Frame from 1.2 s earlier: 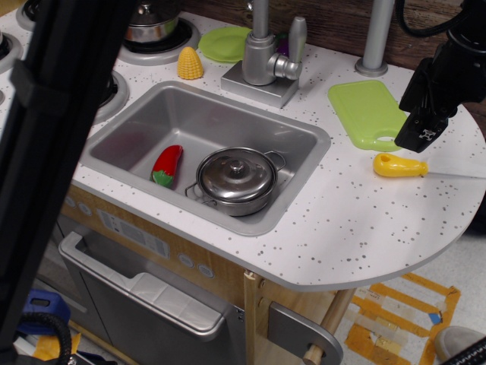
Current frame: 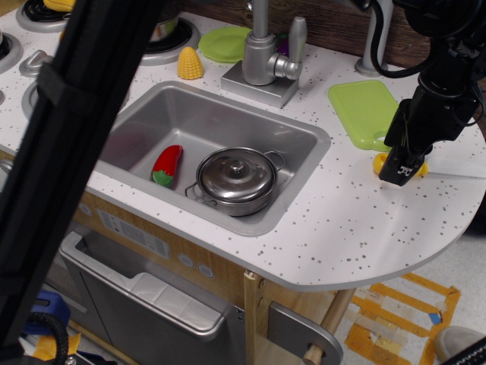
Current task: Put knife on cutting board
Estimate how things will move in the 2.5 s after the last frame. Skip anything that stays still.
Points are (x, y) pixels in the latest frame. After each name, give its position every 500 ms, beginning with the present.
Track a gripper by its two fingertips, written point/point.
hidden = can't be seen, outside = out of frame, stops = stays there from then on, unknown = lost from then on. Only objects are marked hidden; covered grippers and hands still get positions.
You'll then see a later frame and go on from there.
toy knife with yellow handle: (431, 165) (431, 165) (423, 165) (424, 133) (413, 104) (402, 86)
black robot gripper: (392, 181)/(395, 145) (390, 182)/(391, 153) (379, 181)/(381, 156) (381, 148)/(382, 123) (369, 117)/(372, 95) (356, 97)/(361, 78)

